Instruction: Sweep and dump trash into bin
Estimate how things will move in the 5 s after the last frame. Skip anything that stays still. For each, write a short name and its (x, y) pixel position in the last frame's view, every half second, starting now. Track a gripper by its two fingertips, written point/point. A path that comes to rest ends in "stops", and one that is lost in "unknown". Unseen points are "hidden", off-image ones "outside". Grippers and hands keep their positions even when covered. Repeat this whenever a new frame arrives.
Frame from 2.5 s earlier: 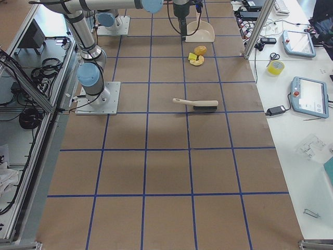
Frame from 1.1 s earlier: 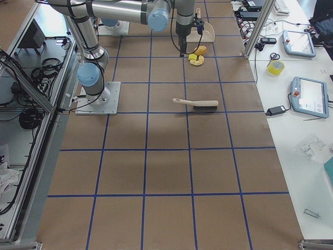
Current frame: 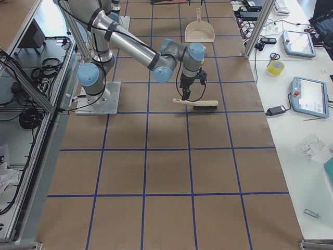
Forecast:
beige hand brush with black bristles: (198, 104) (198, 104) (198, 104) (198, 104) (198, 103) (197, 99) (194, 87) (191, 76) (185, 64) (183, 60) (184, 59)
robot's left gripper: (200, 7)/(190, 7) (203, 11)/(192, 11) (202, 13)/(192, 14) (202, 15)/(192, 15) (201, 16)/(193, 17) (200, 17)/(194, 17) (199, 18)/(196, 18) stops
robot's right gripper: (181, 88)/(183, 100) (180, 94)/(182, 106) (179, 96)/(180, 107) (179, 98)/(180, 107) (179, 101)/(179, 105) (180, 100)/(180, 103) (177, 87)/(177, 90) (173, 72)/(172, 74) (167, 57)/(166, 59) (164, 52)/(163, 54) (168, 51)/(167, 53)

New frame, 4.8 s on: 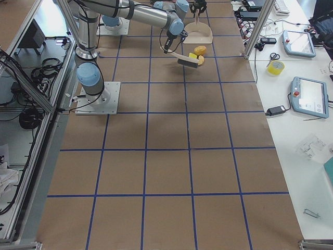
beige hand brush with black bristles: (183, 59) (186, 58) (187, 54) (189, 48) (190, 41) (191, 34) (192, 29) (198, 36) (206, 43) stops
yellow sponge: (193, 56) (193, 56) (193, 51) (193, 45) (192, 38) (191, 36) (190, 35) (190, 35) hidden hidden (195, 35)
orange-brown bread roll: (200, 51) (200, 51) (200, 46) (200, 41) (203, 37) (204, 35) stops
curved pale croissant: (197, 61) (197, 61) (200, 55) (202, 49) (205, 45) (205, 44) (204, 44) (204, 44) (204, 44) (203, 41) (202, 38)
robot's right gripper: (166, 51)/(165, 53) (169, 51)/(168, 53) (171, 50)/(170, 51) (173, 45)/(173, 47) (174, 40)/(174, 42) (175, 32)/(175, 35) (175, 27)/(175, 30) (182, 35)/(182, 37) (189, 44)/(190, 46) (194, 49)/(195, 51) (191, 44)/(191, 47)

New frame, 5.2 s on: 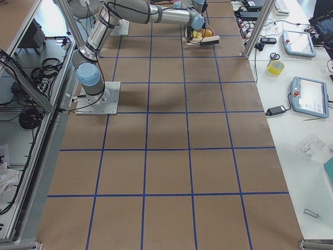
beige hand brush with black bristles: (205, 41) (202, 38) (200, 36) (208, 52) (214, 68) (210, 82) (205, 94) (203, 102) (200, 107) stops
beige dustpan: (200, 31) (200, 31) (200, 31) (199, 29) (198, 25) (193, 14) (190, 5) hidden hidden hidden hidden
yellow sponge: (195, 35) (193, 33) (191, 31) hidden hidden hidden (183, 7) hidden hidden hidden hidden
orange-brown bread roll: (207, 34) (206, 32) (205, 30) hidden hidden hidden (198, 6) hidden hidden hidden hidden
curved pale croissant: (201, 37) (200, 35) (200, 33) hidden hidden hidden (193, 9) hidden hidden hidden hidden
robot's left gripper: (198, 19)/(194, 19) (198, 19)/(194, 19) (198, 19)/(194, 19) (198, 19)/(194, 19) (198, 16)/(194, 16) (196, 8)/(192, 8) outside outside outside outside outside
robot's right gripper: (188, 41)/(188, 43) (181, 34)/(181, 36) (183, 34)/(184, 37) (192, 41)/(192, 44) (198, 63)/(197, 65) (193, 76)/(193, 79) (186, 91)/(187, 94) (185, 100)/(185, 104) (181, 104)/(182, 107) stops

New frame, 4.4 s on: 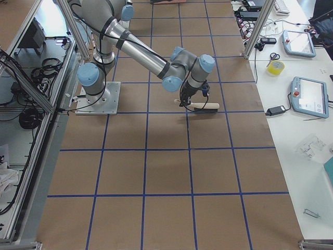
robot's right gripper: (180, 103)/(181, 106) (182, 103)/(182, 107) (182, 103)/(183, 107) (182, 104)/(183, 107) (182, 104)/(182, 108) (183, 101)/(184, 109) (190, 89)/(192, 101) (191, 66)/(192, 77) (191, 39)/(192, 49) (190, 29)/(191, 38) (188, 25)/(189, 35)

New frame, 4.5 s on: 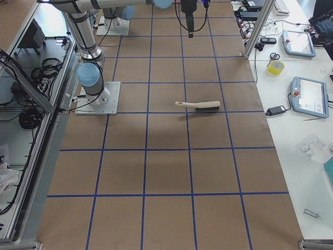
beige dustpan: hidden hidden hidden hidden hidden hidden (205, 14) (202, 22) (200, 25) (198, 28) (198, 29)
robot's left gripper: outside outside outside outside outside outside (202, 4)/(198, 5) (200, 12)/(196, 11) (201, 15)/(197, 15) stops

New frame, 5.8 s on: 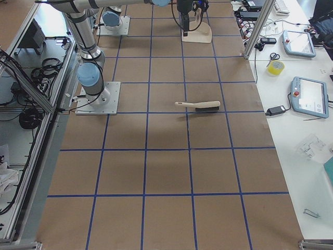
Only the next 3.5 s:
robot's left gripper: (200, 18)/(195, 17) (202, 15)/(196, 14) (201, 8)/(195, 8) outside/(187, 0) outside outside outside outside

